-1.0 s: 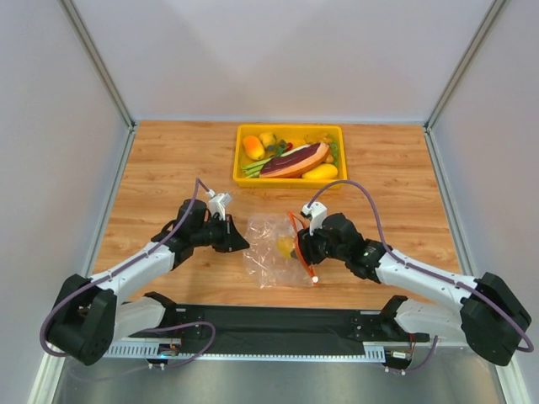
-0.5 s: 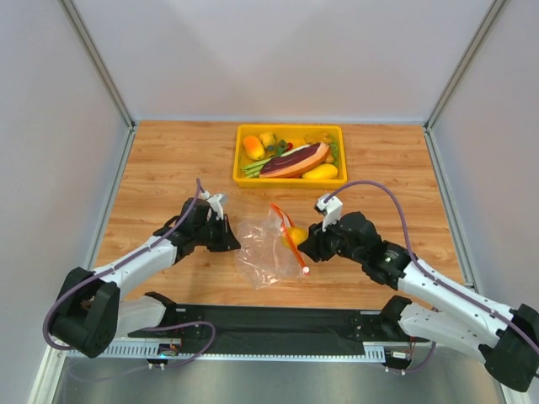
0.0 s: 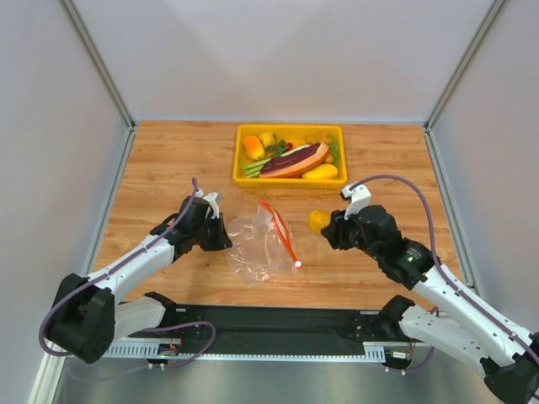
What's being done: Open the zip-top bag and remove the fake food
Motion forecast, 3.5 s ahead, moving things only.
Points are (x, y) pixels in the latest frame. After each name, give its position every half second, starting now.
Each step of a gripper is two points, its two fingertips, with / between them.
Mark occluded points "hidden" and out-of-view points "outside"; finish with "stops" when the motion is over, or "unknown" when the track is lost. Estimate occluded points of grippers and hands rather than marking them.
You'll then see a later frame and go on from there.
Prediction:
yellow fake lemon: (320, 222) (316, 182) (281, 159) (256, 155) (253, 161) (249, 167) stops
robot's left gripper: (231, 244)/(231, 244) (211, 230)/(236, 230) (195, 205)/(223, 211) (188, 200)/(216, 206) (190, 201)/(217, 206) (188, 199)/(215, 204) (176, 197)/(205, 202) (169, 197)/(199, 200)
robot's right gripper: (324, 230)/(334, 226) (325, 190)/(335, 188) (283, 161)/(292, 158) (259, 156)/(267, 153) (253, 163)/(275, 155) (285, 166)/(312, 156) (339, 199)/(372, 196) (356, 195)/(391, 197)

